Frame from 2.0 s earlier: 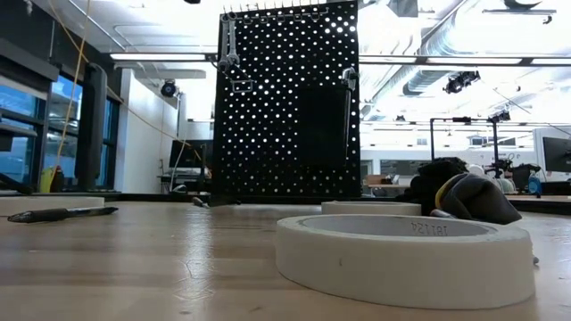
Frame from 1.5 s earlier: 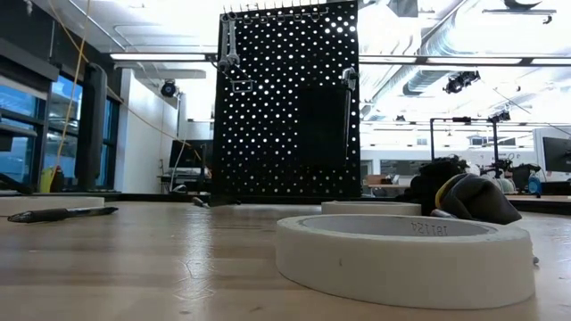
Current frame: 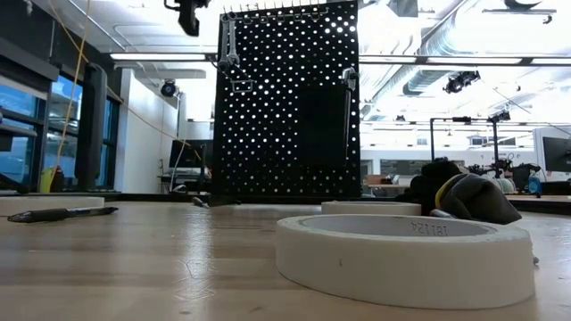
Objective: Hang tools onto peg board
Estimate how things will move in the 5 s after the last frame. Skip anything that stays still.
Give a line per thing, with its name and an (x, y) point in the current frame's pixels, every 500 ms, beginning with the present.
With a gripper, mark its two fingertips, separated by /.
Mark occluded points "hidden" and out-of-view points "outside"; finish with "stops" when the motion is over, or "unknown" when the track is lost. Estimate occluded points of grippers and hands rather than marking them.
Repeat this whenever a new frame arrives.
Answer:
silver wrench: hidden hidden hidden hidden hidden hidden (236, 9) (240, 11) (241, 30) (242, 40) (243, 41)
left gripper: outside outside outside outside outside outside (239, 13)/(239, 11) (246, 16)/(245, 13) (244, 34)/(246, 21) (232, 21)/(229, 9) (215, 3)/(211, 0)

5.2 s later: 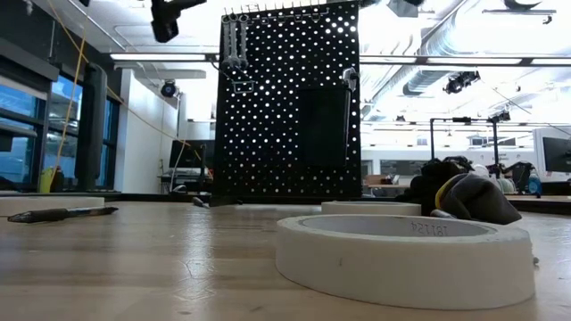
left gripper: (207, 0)/(205, 0) (214, 9)/(216, 0) (214, 46)/(218, 19) (213, 83)/(221, 38) (208, 88)/(214, 37) (208, 90)/(215, 39) (202, 89)/(211, 37) (209, 26)/(214, 7) outside outside outside
right gripper: (416, 6)/(409, 2) (431, 66)/(425, 54) outside outside outside outside outside outside outside outside outside

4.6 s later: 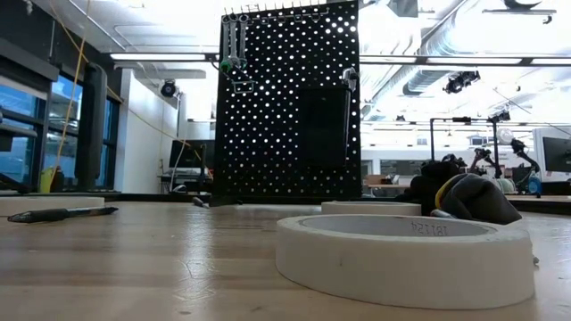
masking tape roll: hidden hidden hidden hidden hidden (212, 19) (223, 50) (229, 67) (229, 86) stops
left gripper: outside outside outside outside outside (203, 24)/(199, 15) (207, 48)/(208, 44) (212, 61)/(214, 56) (210, 62)/(212, 53) (204, 47)/(197, 31) (211, 6)/(197, 0)

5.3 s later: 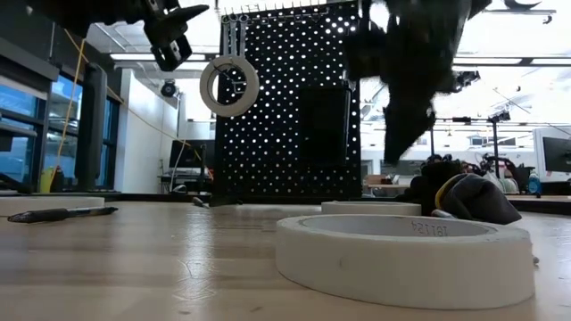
masking tape roll: (371, 212) (362, 212) (356, 211) (352, 165) (347, 106) hidden hidden hidden hidden hidden hidden
left gripper: (210, 7)/(196, 0) (212, 20)/(202, 0) (216, 28)/(206, 0) (218, 16)/(208, 0) (218, 0)/(209, 0) outside outside outside outside outside outside
right gripper: (389, 166)/(391, 155) (368, 173)/(367, 164) (360, 194)/(357, 187) (356, 168)/(358, 161) (344, 104)/(352, 96) outside outside outside outside outside outside

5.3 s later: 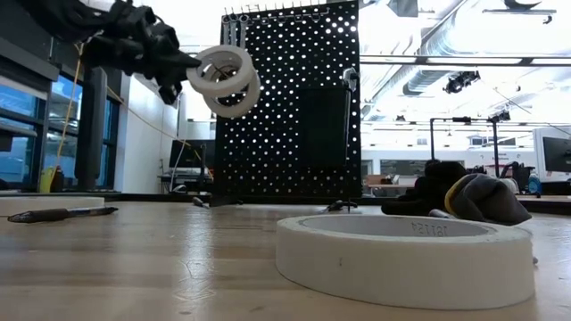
masking tape roll: (220, 71) (224, 84) stops
masking tape roll: (48, 206) (48, 206) (48, 206) (48, 206) (48, 204) (50, 196) (51, 188) (52, 181) hidden hidden hidden
left gripper: (199, 66)/(202, 62) (204, 81)/(206, 76) (189, 98)/(191, 89) (138, 120)/(146, 110) (88, 149)/(112, 151) (84, 163)/(101, 163) (79, 177)/(91, 176) (75, 188)/(82, 186) outside outside outside

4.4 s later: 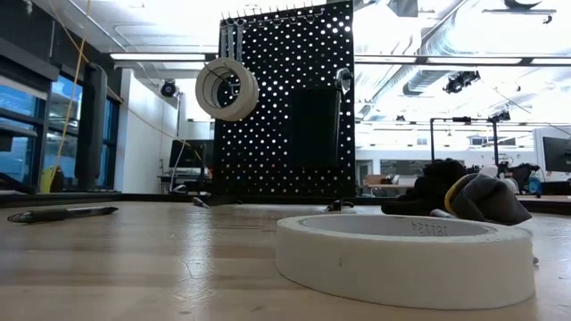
masking tape roll: hidden hidden hidden hidden hidden hidden (211, 71) (225, 79) (229, 86) stops
right gripper: outside outside outside outside outside outside (224, 55)/(232, 61) (234, 63)/(241, 67) (245, 74)/(254, 74) (284, 63)/(300, 63) (358, 76)/(369, 78)

